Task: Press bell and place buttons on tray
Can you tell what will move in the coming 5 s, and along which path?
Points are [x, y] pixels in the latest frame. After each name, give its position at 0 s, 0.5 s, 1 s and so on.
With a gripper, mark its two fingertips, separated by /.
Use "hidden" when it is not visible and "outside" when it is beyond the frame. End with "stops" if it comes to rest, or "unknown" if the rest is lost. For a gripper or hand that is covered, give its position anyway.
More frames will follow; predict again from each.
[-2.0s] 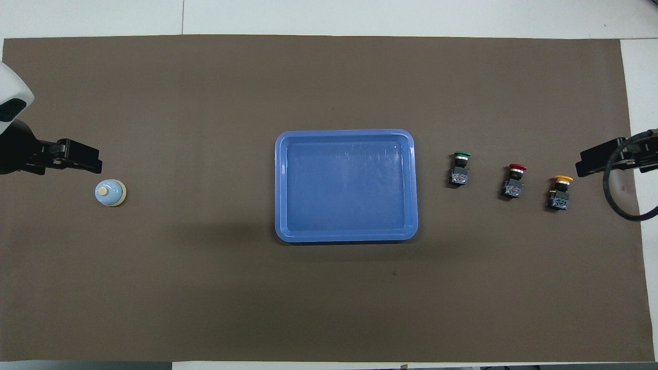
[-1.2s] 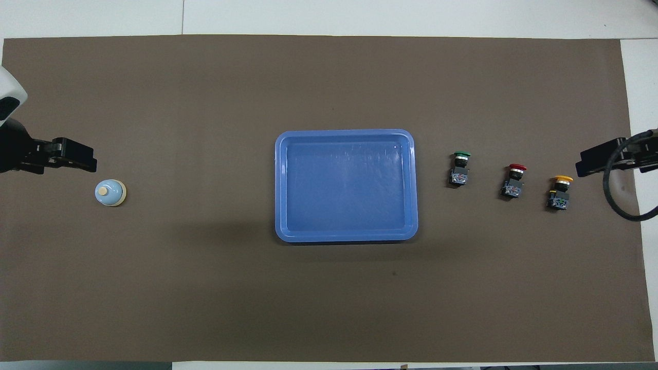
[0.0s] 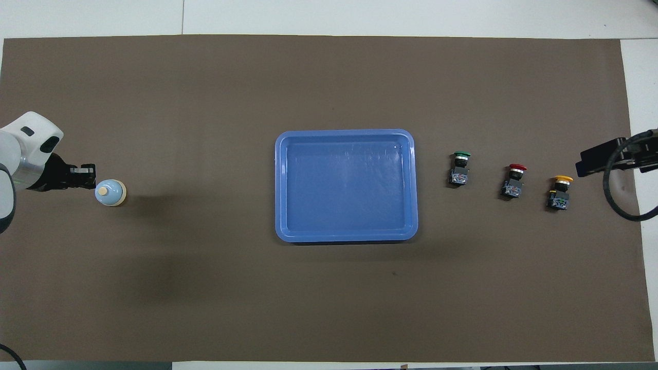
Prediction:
robot's left gripper: [93, 183]/[93, 183] [104, 193]/[103, 193] [101, 189]/[101, 189] [84, 167]/[49, 172] [102, 181]/[52, 185] [86, 180]/[32, 184] [87, 180]/[34, 184] [87, 179]/[33, 183] [87, 179]/[33, 183] [92, 179]/[39, 183] [92, 179]/[39, 183]
robot's right gripper: [641, 165]/[581, 169] [641, 165]/[581, 169] [641, 165]/[581, 169] [641, 165]/[581, 169] [640, 165]/[581, 170] [590, 174]/[536, 178] [497, 197]/[454, 195] [480, 181]/[443, 178] [478, 176]/[443, 173] [472, 178]/[446, 175] [467, 173]/[451, 172]

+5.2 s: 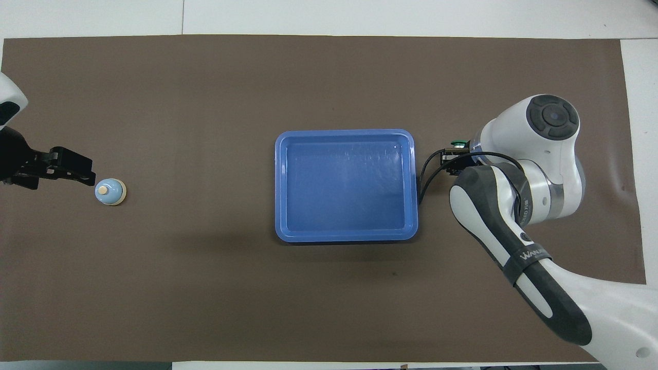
green-capped push button: [458, 158] hidden hidden hidden [391, 189] stops
red-capped push button: hidden [514, 181] [514, 181] [514, 181] [514, 181] hidden [514, 181] [514, 181] [512, 179] [478, 171] [426, 162]
robot's right gripper: [465, 168]/[449, 167] [408, 176]/[391, 176] [400, 191]/[384, 191] [398, 198]/[382, 197] [430, 184]/[391, 178] [522, 165]/[482, 160] [536, 180]/[499, 173] [533, 190]/[498, 183] [519, 190]/[504, 187] [495, 174]/[478, 172] [402, 188]/[385, 185]

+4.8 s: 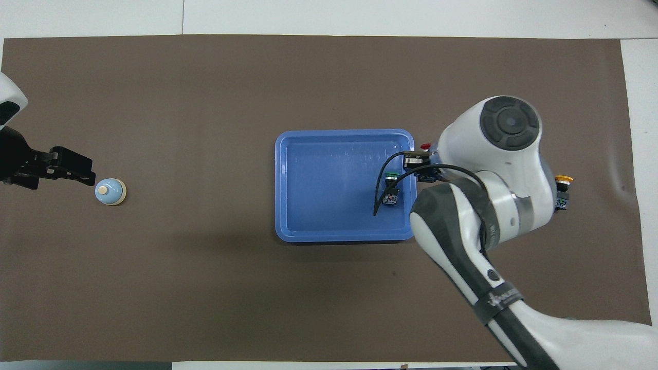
red-capped push button: [426, 162] hidden hidden [355, 197] [355, 197] [355, 197] [355, 197] [355, 197] [355, 197] [355, 197] hidden
yellow-capped push button: [559, 193] [559, 193] [559, 193] [559, 193] hidden [559, 193] [559, 193] [555, 190] [545, 182] [471, 166] hidden
robot's right gripper: [436, 174]/[418, 172] [359, 205]/[343, 204] [361, 206]/[345, 203] [381, 199]/[350, 190] [486, 161]/[446, 153] [582, 165]/[542, 164] [584, 189]/[547, 186] [571, 197]/[540, 194] [556, 196]/[540, 195] [491, 165]/[473, 164] [366, 182]/[347, 180]

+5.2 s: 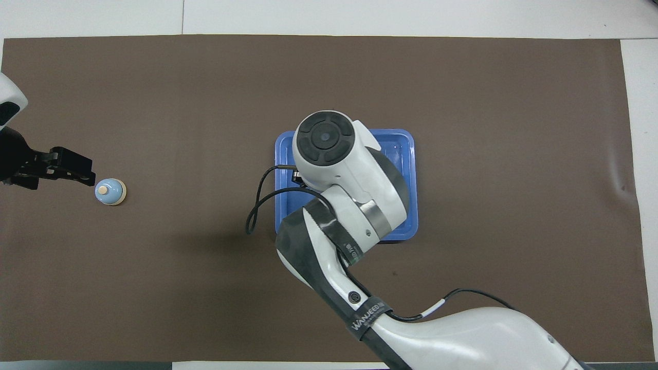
robot's left gripper: [91, 179]/[38, 183] [91, 179]/[38, 183] [91, 179]/[38, 183] [91, 179]/[38, 183] [91, 179]/[38, 183] [91, 179]/[38, 183] [91, 179]/[38, 183] [89, 175]/[38, 179] [58, 178]/[46, 180] [77, 181]/[77, 181] [104, 188]/[103, 188]
robot's right gripper: [339, 187]/[321, 185] [325, 190]/[309, 188] [324, 198]/[308, 196] [350, 188]/[313, 181] [479, 141]/[436, 139] [562, 155]/[512, 159] [598, 173]/[544, 178] [609, 171]/[554, 177] [610, 171]/[555, 177] [614, 170]/[558, 175] [615, 169]/[559, 175]

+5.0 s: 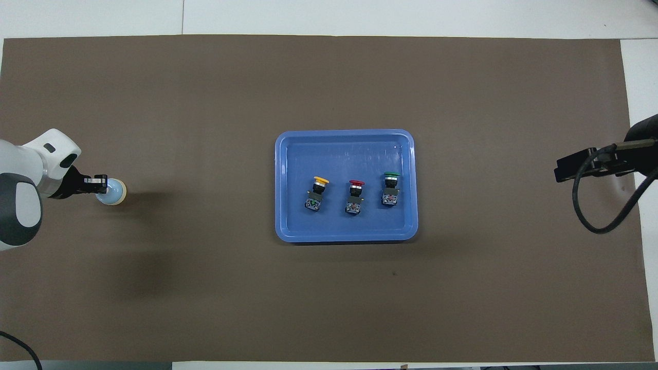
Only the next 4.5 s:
robot's left gripper: [104, 188]/[103, 188] [102, 177]/[80, 179] [82, 174]/[34, 174] [88, 184]/[40, 183] [82, 191]/[32, 190] [80, 189]/[29, 189] [79, 186]/[28, 186] [81, 176]/[28, 178] stops

